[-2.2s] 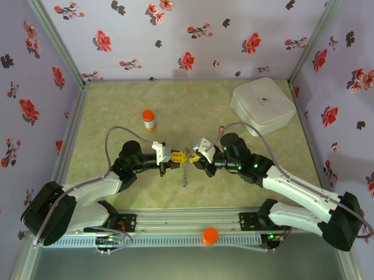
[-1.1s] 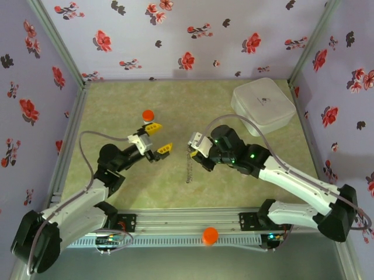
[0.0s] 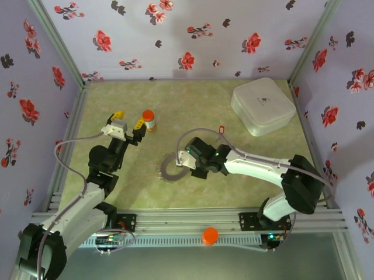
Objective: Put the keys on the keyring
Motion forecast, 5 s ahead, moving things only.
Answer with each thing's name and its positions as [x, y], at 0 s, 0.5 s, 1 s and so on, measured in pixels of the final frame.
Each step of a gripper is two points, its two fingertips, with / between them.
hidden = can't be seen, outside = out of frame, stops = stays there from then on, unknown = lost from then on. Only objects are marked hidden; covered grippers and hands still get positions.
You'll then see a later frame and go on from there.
robot's left gripper: [124, 112]/[142, 117] [125, 112]/[142, 117] [125, 112]/[142, 117] [128, 113]/[145, 119] [129, 114]/[146, 120] [131, 114]/[147, 120] [134, 116]/[150, 122] [137, 117]/[152, 124] [139, 118]/[154, 125] [145, 120]/[160, 128] [158, 125]/[170, 135]
robot's right gripper: [194, 167]/[194, 166] [201, 168]/[201, 167] [202, 170]/[203, 164] [194, 157]/[201, 152] [192, 163]/[198, 159] [209, 168]/[215, 165] [198, 152]/[205, 152] [191, 150]/[198, 150] [192, 153]/[197, 154] [191, 157]/[196, 157] [206, 151]/[211, 150]

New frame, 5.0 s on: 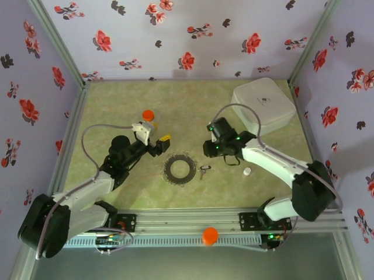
metal disc with keyrings: [179, 169] [179, 169] [179, 169] [179, 169] [179, 170] [179, 170] [179, 170] [179, 172] [178, 172] [177, 170] [176, 177]
key with black tag: [204, 170] [204, 170] [204, 170] [204, 171] [203, 172] [203, 173] [203, 173] [203, 174] [201, 175] [195, 176] [192, 181]
robot's left gripper: [158, 125]/[171, 135] [161, 127]/[173, 137] [163, 129]/[175, 140] [162, 128]/[174, 140] [163, 129]/[175, 141] [164, 130]/[176, 141] [164, 130]/[176, 142] [164, 130]/[176, 142] [164, 130]/[176, 142] [169, 138]/[176, 150] [170, 138]/[177, 150]
robot's right gripper: [206, 150]/[211, 149] [204, 159]/[206, 152] [200, 164]/[200, 159] [198, 165]/[197, 160] [198, 167]/[197, 164] [200, 169]/[199, 166] [200, 168]/[199, 165] [198, 168]/[198, 168] [199, 169]/[199, 168] [194, 167]/[194, 167] [197, 178]/[197, 176]

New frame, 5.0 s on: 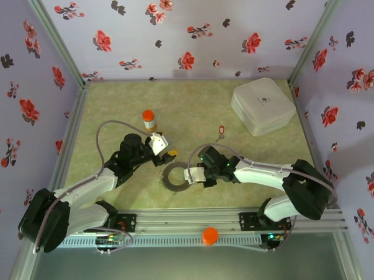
key with black tag: [192, 181] [190, 181] [190, 181] [190, 181] [190, 181] [189, 181] [189, 182] [189, 179] [189, 175] [188, 174] [186, 174]
robot's left gripper: [170, 138]/[177, 150] [169, 136]/[177, 149] [169, 136]/[177, 149] [169, 136]/[177, 149] [169, 136]/[177, 149] [169, 136]/[177, 149] [169, 136]/[177, 149] [169, 135]/[176, 147] [179, 152]/[181, 160] [183, 163]/[184, 170] [181, 160]/[182, 168]
robot's right gripper: [197, 178]/[197, 176] [194, 172]/[195, 166] [194, 176]/[194, 170] [195, 179]/[195, 173] [197, 179]/[196, 175] [196, 179]/[196, 177] [195, 180]/[195, 179] [193, 174]/[193, 173] [193, 168]/[193, 167] [189, 162]/[189, 162] [190, 165]/[190, 164]

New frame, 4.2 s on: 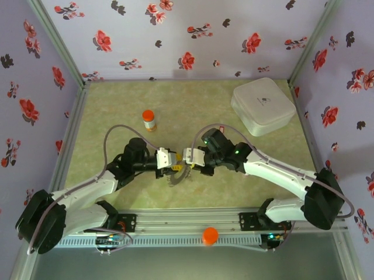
key with black tag: [189, 174] [187, 174] [185, 174] [183, 174] [181, 174] stops
robot's left gripper: [182, 160]/[183, 166] [183, 161]/[183, 168] [180, 161]/[181, 168] [180, 163]/[181, 170] [180, 163]/[181, 170] [180, 162]/[181, 170] [179, 165]/[180, 171] [180, 168]/[180, 169] [179, 165]/[180, 170] stops
robot's right gripper: [192, 165]/[192, 165] [189, 163]/[189, 163] [189, 166]/[189, 166] [186, 167]/[186, 166] [184, 168]/[184, 167] stops

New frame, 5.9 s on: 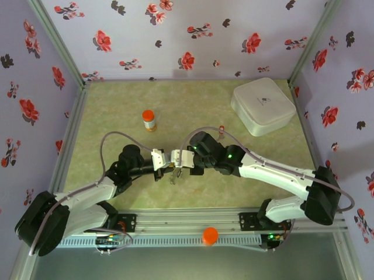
metal disc with keyrings: [175, 168] [179, 166] [180, 165] [178, 164] [178, 166] [179, 164] [179, 163] [180, 161] stops
key with black tag: [179, 173] [180, 163] [180, 163] [181, 165] [180, 167] [182, 167] [183, 166] [185, 164] stops
robot's left gripper: [180, 163]/[180, 163] [179, 156]/[179, 156] [178, 154]/[178, 155] [178, 156]/[178, 157] [179, 157]/[179, 158] [178, 155]/[178, 156] [178, 155]/[178, 155] [180, 154]/[180, 154] stops
robot's right gripper: [181, 163]/[181, 162] [192, 153]/[194, 146] [189, 162]/[189, 152] [186, 165]/[185, 153] [185, 167]/[183, 156] [185, 171]/[183, 162] [190, 163]/[190, 153] [207, 128]/[216, 122] [216, 131]/[227, 130] [219, 134]/[231, 134] [219, 135]/[227, 136]

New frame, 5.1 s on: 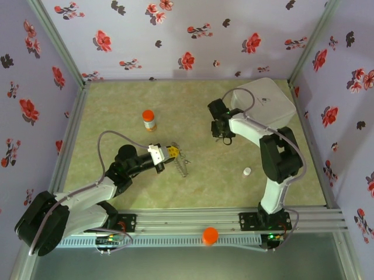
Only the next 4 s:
key with red tag: [221, 132] [221, 132] [221, 132] [221, 132] [217, 129] [213, 125] [206, 129] [194, 144] [188, 149]
robot's right gripper: [218, 133]/[225, 133] [219, 133]/[223, 132] [221, 134]/[223, 134] [221, 134]/[223, 134] [222, 134]/[223, 134] [220, 130]/[220, 130] [209, 127]/[210, 127] [197, 138]/[198, 138] [188, 147]/[188, 147]

